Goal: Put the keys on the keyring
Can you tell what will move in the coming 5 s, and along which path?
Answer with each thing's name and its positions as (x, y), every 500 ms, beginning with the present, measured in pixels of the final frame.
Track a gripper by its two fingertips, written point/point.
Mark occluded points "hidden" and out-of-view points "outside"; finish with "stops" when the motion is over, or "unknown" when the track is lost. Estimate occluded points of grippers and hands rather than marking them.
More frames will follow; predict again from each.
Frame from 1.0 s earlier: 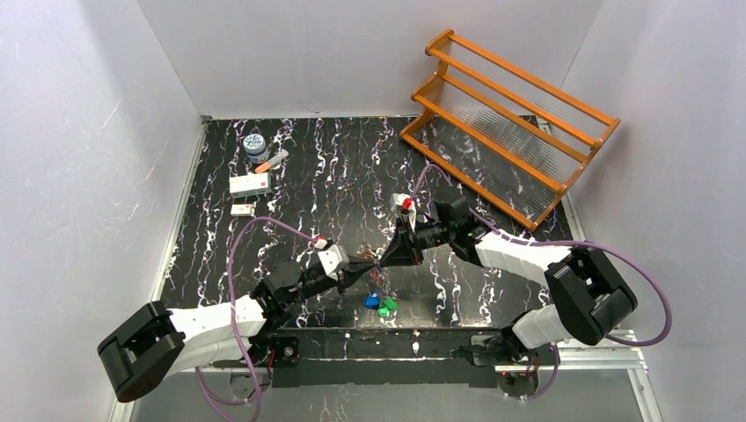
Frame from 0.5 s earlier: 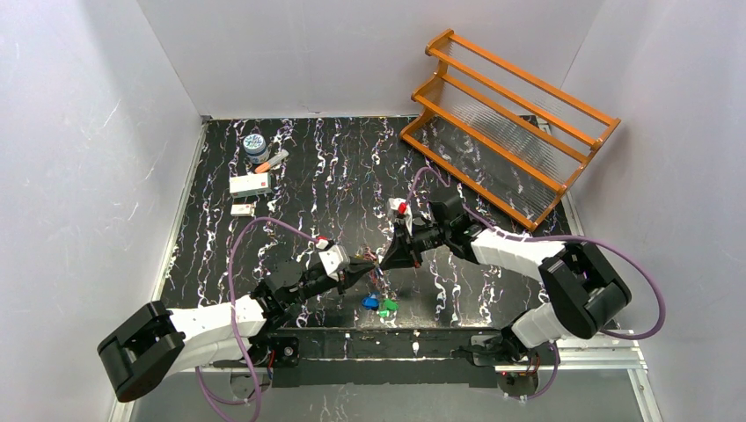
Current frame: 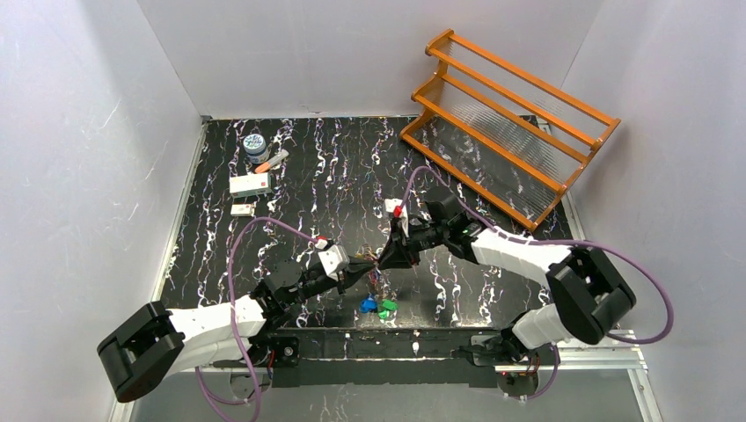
keyring with colored tagged keys: (377, 282) (377, 282) (377, 282) (377, 283) (377, 278) (378, 283) (378, 283) (376, 281) (374, 273) (374, 265) (377, 254)
robot's left gripper: (375, 262)/(376, 263) (376, 263)/(376, 264) (376, 263)/(376, 264) (377, 265)/(378, 267) (374, 251)/(381, 270) (375, 255)/(378, 263) (378, 262)/(379, 264) (374, 260)/(375, 261) (373, 254)/(374, 256) (366, 249)/(367, 250) (374, 227)/(375, 228)
robot's right gripper: (377, 266)/(377, 262) (378, 264)/(377, 257) (377, 265)/(377, 265) (379, 267)/(379, 267) (380, 256)/(380, 256) (381, 264)/(381, 264) (381, 263)/(381, 263) (383, 256)/(384, 246) (379, 252)/(379, 252) (378, 255)/(378, 247) (391, 246)/(398, 227)

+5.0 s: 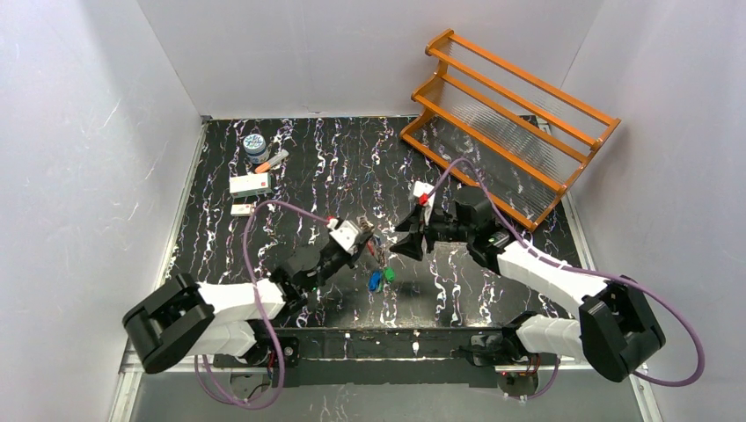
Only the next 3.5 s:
keyring with colored tagged keys: (377, 256) (377, 222) (367, 235) (369, 229) (371, 222) stops
robot's left gripper: (372, 230)/(373, 231) (380, 198)/(381, 199) (358, 213)/(361, 215) (314, 196)/(347, 208) (274, 207)/(308, 209) (259, 222)/(292, 220) (254, 221)/(287, 218) (250, 220)/(283, 215)
robot's right gripper: (389, 247)/(395, 228) (401, 238)/(411, 219) (402, 239)/(413, 220) (404, 236)/(417, 216) (435, 212)/(458, 202) (460, 217)/(489, 213) (469, 217)/(499, 214) (477, 211)/(506, 210)

